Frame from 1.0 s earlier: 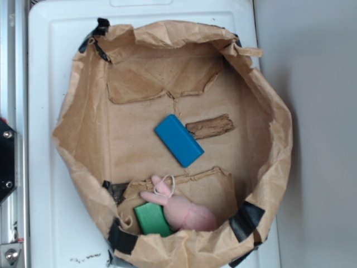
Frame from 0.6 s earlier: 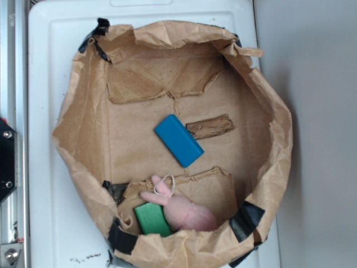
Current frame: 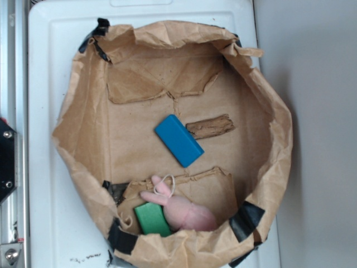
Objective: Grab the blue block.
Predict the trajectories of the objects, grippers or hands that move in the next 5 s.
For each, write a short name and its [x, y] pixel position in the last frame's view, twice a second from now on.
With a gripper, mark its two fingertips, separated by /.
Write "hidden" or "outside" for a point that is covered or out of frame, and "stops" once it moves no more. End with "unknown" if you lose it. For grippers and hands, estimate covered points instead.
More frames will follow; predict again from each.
black robot gripper: outside outside outside outside [114, 59]/[159, 67] [114, 60]/[159, 68] [103, 83]/[147, 92] [89, 111]/[131, 120] [147, 117]/[188, 124] [192, 111]/[232, 116] [173, 117]/[211, 124]

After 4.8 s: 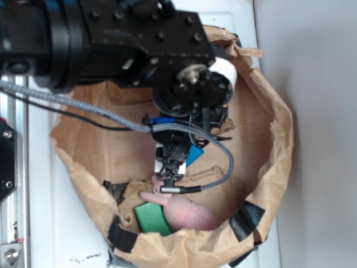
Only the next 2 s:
brown piece of wood: [210, 127] [210, 127] hidden [211, 126] [226, 124]
black robot gripper: [172, 117]/[211, 123] [175, 117]/[212, 126] [174, 129]/[209, 141] [168, 133]/[200, 146] [177, 133]/[210, 147]

